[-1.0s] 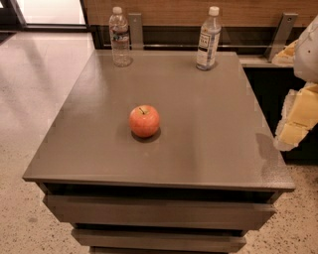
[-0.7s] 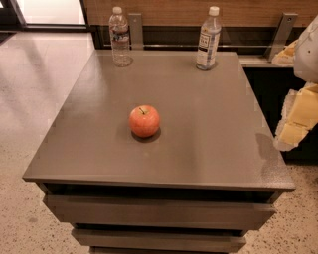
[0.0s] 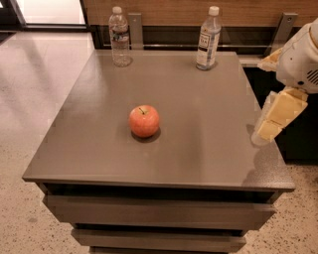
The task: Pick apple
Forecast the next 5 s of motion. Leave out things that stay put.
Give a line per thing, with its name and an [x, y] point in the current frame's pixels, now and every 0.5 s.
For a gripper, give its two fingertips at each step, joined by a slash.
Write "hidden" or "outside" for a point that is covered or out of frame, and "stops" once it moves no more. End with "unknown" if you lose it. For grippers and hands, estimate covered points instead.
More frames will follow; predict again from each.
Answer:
red apple: [145, 121] [145, 121] [145, 121] [145, 121] [145, 121] [145, 121] [145, 121] [145, 121] [144, 119] [144, 114] [145, 108]
robot gripper: [258, 65]/[257, 142] [240, 70]/[237, 139] [226, 71]/[226, 139] [203, 74]/[209, 140] [179, 79]/[192, 146] [160, 83]/[175, 148] [149, 88]/[163, 147] [143, 92]/[154, 143] [139, 103]/[144, 133] [139, 98]/[145, 129] [140, 92]/[146, 124]

